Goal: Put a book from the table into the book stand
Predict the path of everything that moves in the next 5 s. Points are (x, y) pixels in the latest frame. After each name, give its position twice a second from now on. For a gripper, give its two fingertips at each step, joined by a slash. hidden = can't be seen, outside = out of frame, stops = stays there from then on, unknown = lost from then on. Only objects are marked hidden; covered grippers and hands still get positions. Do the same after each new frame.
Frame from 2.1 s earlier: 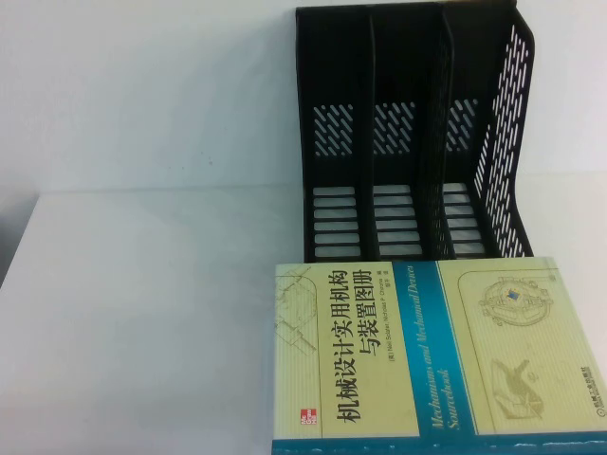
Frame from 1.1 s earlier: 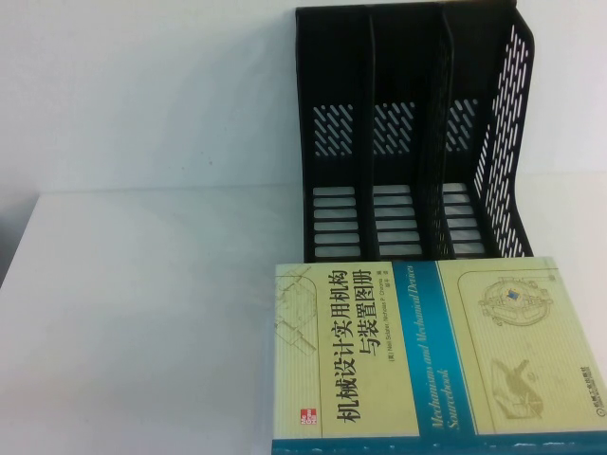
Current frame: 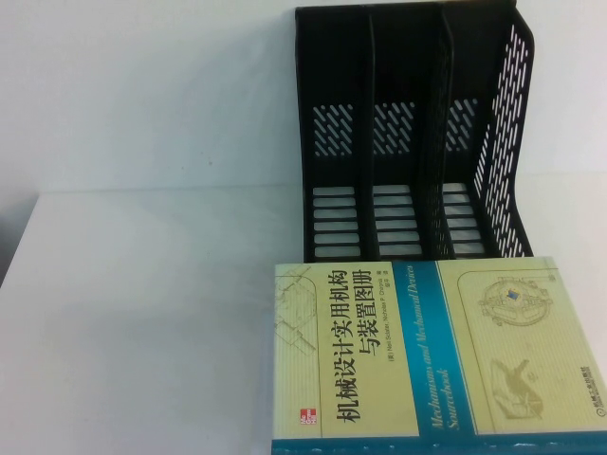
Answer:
yellow and blue hardcover book: (431, 352) (418, 347) (405, 341) (399, 338) (368, 349) (362, 352) (361, 352) (361, 352) (361, 352) (356, 352) (349, 352)
robot's left gripper: outside (150, 369)/(150, 369) (182, 364)/(182, 364) (191, 335)/(210, 315) (195, 323)/(219, 276) (178, 362)/(212, 327) (188, 374)/(205, 347) (130, 347)/(142, 318) (153, 371)/(166, 325) (226, 383)/(238, 337) (247, 385)/(258, 347)
robot's right gripper: outside outside (583, 364)/(583, 364) (567, 357)/(567, 357) (526, 381)/(526, 381) (517, 380)/(517, 380) (517, 380)/(517, 380) (516, 380)/(516, 380) (517, 381)/(517, 381) (516, 381)/(516, 381) (511, 376)/(511, 376)

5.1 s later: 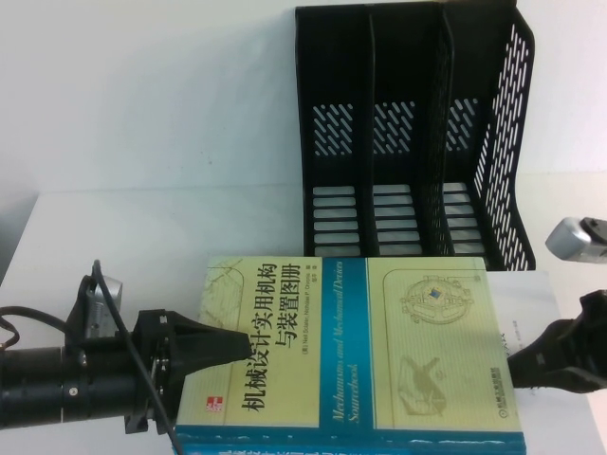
yellow and blue hardcover book: (348, 352) (335, 351) (322, 350) (309, 328) (284, 290) (265, 221) (276, 131) (238, 95) (266, 100) (299, 128) (307, 136)
robot's left gripper: (247, 386)/(258, 350) (245, 388)/(257, 354) (247, 384)/(255, 360) (233, 336)/(239, 317) (211, 280)/(219, 270) (202, 188)/(212, 178) (231, 86)/(247, 76) (207, 18)/(224, 6) (231, 36)/(249, 24) (285, 73)/(304, 64) (286, 73)/(305, 64)
robot's right gripper: (504, 375)/(505, 375) (475, 367)/(475, 367) (482, 368)/(482, 368) (552, 362)/(552, 362) (560, 322)/(560, 322) (559, 319)/(559, 319) (558, 318)/(558, 318) (555, 319)/(555, 319) (546, 318)/(546, 318) (538, 311)/(538, 311) (534, 306)/(534, 306)

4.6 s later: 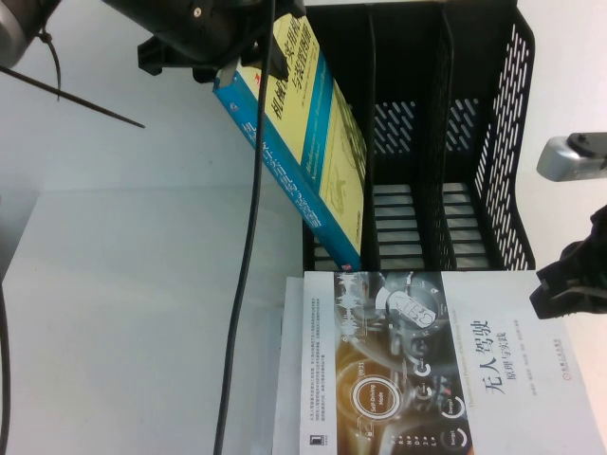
yellow and blue hardcover book: (304, 135) (307, 136) (336, 141) (353, 144) stops
black plastic book stand: (413, 138) (414, 137) (434, 138) (446, 138) stops
robot's left gripper: (284, 73)/(302, 65) (290, 76)/(308, 67) (340, 97)/(359, 93) (360, 90)/(379, 78) outside outside (239, 152)/(239, 153) (240, 180)/(240, 180) (254, 201)/(254, 201) (131, 302)/(131, 302) (39, 432)/(39, 432)
robot's right gripper: (537, 310)/(537, 310) (534, 306)/(534, 306) (528, 304)/(529, 304) (525, 313)/(525, 313) outside outside outside outside stops

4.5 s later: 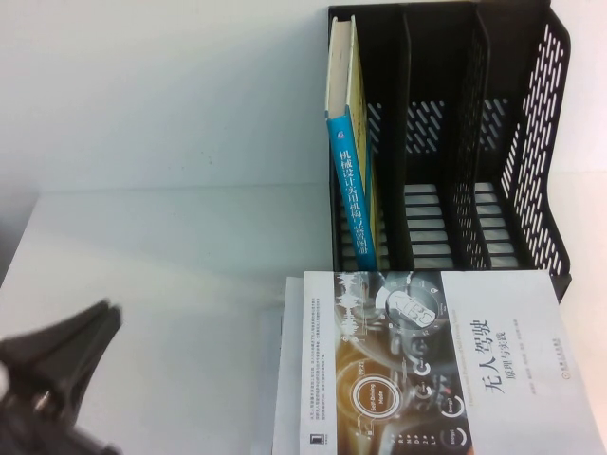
robot's left gripper: (131, 302)/(131, 302) (39, 432)/(39, 432) outside stops

